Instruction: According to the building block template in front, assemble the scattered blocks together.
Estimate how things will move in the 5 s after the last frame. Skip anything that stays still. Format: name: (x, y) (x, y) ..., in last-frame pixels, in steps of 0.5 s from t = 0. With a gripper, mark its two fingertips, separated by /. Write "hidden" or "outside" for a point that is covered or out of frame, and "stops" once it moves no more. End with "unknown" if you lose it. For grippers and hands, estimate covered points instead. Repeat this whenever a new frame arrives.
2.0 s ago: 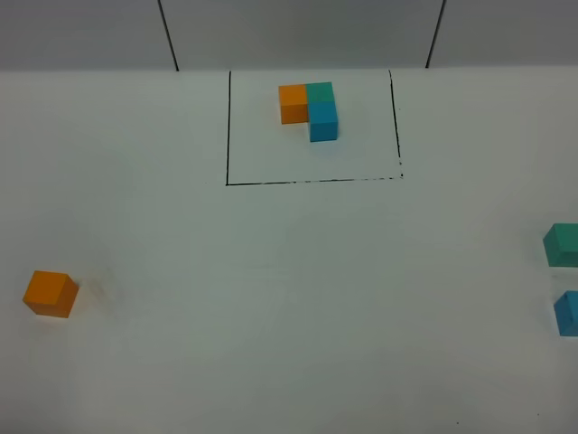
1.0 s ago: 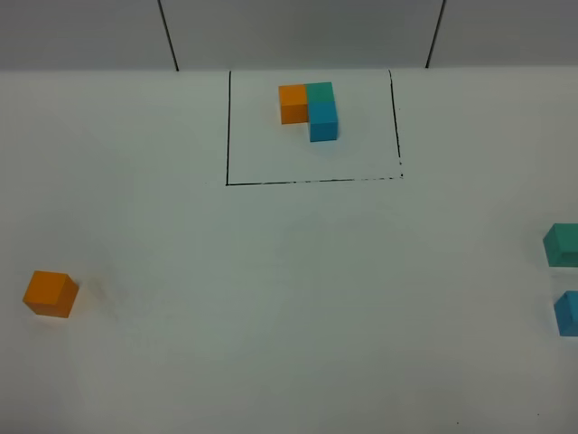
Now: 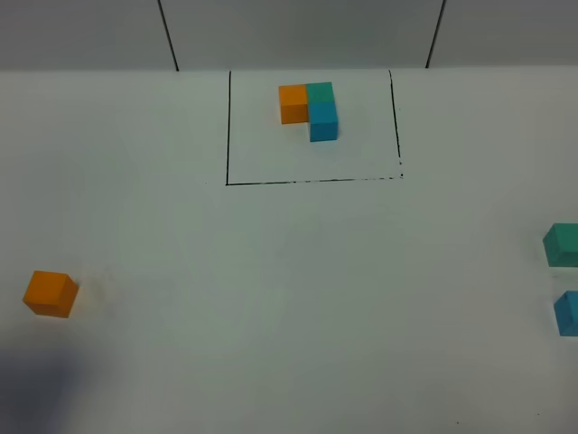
orange cube: (51, 294) (51, 294) (51, 294) (51, 294) (51, 294) (49, 283) (136, 224) (232, 205) (280, 218) (286, 215) (287, 214)
left gripper: outside (40, 295)/(47, 253) (47, 302)/(61, 263) (68, 305)/(81, 268) (73, 314)/(90, 279) (61, 303)/(73, 272) (148, 253)/(142, 221) (238, 233)/(233, 200) (275, 244)/(280, 210) (279, 246)/(283, 208) (280, 246)/(284, 208)

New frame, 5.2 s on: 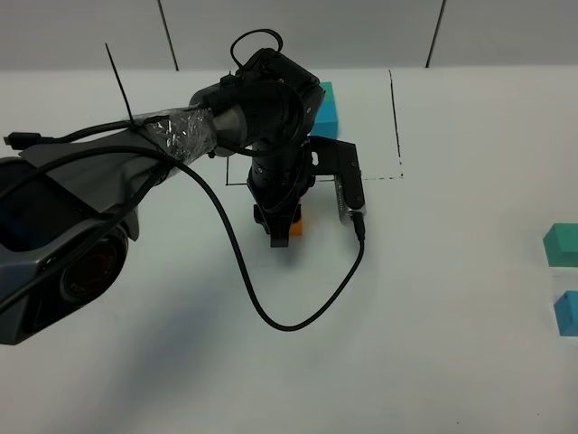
left gripper: (280, 246)/(284, 208) (281, 248)/(289, 197) (218, 187)/(230, 149) outside outside outside outside outside outside outside outside

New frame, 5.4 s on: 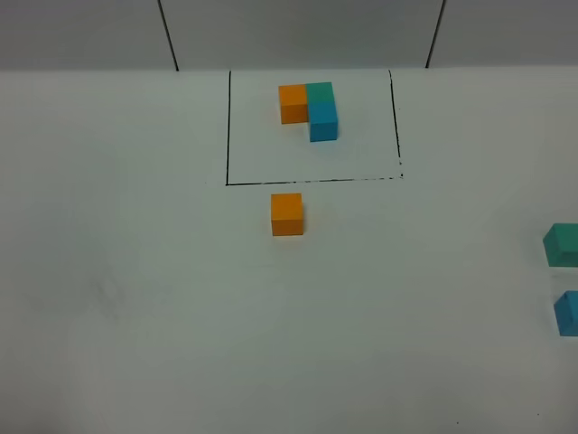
green cube: (565, 245) (565, 245) (565, 245) (565, 245) (564, 245) (532, 240) (410, 219) (351, 212) (335, 215) (321, 215) (317, 216)
right gripper: outside outside (543, 243)/(541, 201) (540, 247)/(541, 209) (535, 258)/(534, 222) (529, 260)/(520, 229) (429, 249)/(419, 214) (378, 243)/(369, 208) (360, 242)/(352, 208) (347, 243)/(339, 208) (343, 245)/(336, 210)

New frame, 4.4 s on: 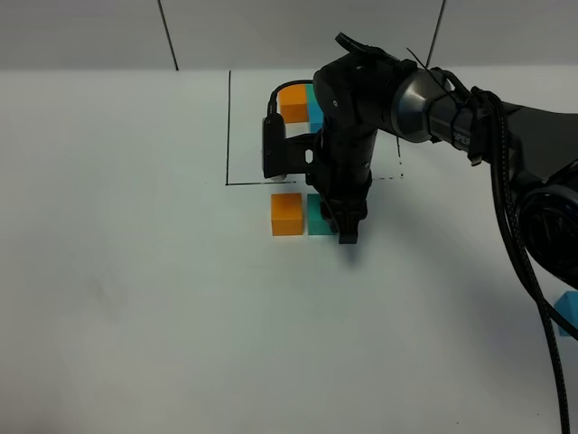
blue cube: (574, 314) (574, 314) (574, 314) (574, 314) (574, 314) (574, 314) (574, 314) (574, 314) (574, 314) (557, 309) (496, 291)
right gripper: (348, 242)/(340, 208) (343, 245)/(336, 210) (340, 244)/(335, 209) (340, 242)/(334, 206) (341, 241)/(336, 199) (394, 228)/(385, 182) (508, 246)/(504, 205) (539, 291)/(540, 252) (538, 319)/(536, 282) (542, 327)/(538, 297) (486, 312)/(496, 285)

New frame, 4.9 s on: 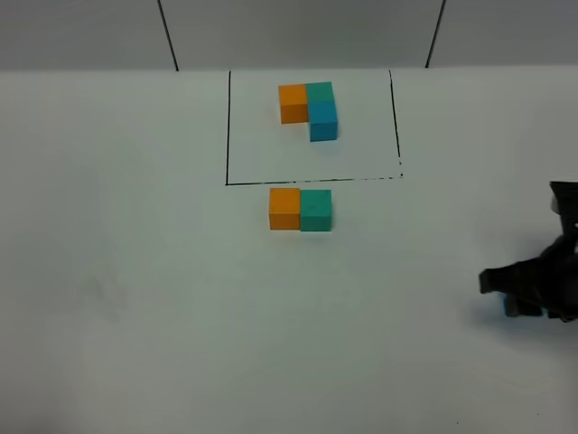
blue cube: (523, 295) (413, 280) (326, 268) (316, 261) (316, 250) (313, 249) (313, 243) (315, 237) stops
right gripper: (514, 316)/(519, 286) (396, 300)/(424, 285) (305, 287)/(349, 283) (296, 281)/(338, 278) (296, 269)/(336, 268) (294, 269)/(334, 267) (294, 262)/(333, 261) (296, 257)/(335, 256) (297, 257)/(336, 255) (299, 256)/(337, 253) (293, 257)/(345, 253)

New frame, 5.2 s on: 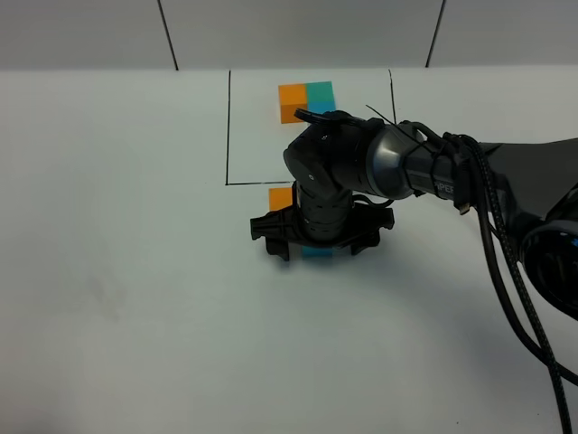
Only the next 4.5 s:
right gripper: (285, 259)/(355, 253) (303, 222)/(383, 221) (380, 168)/(467, 167) outside outside outside outside outside outside outside

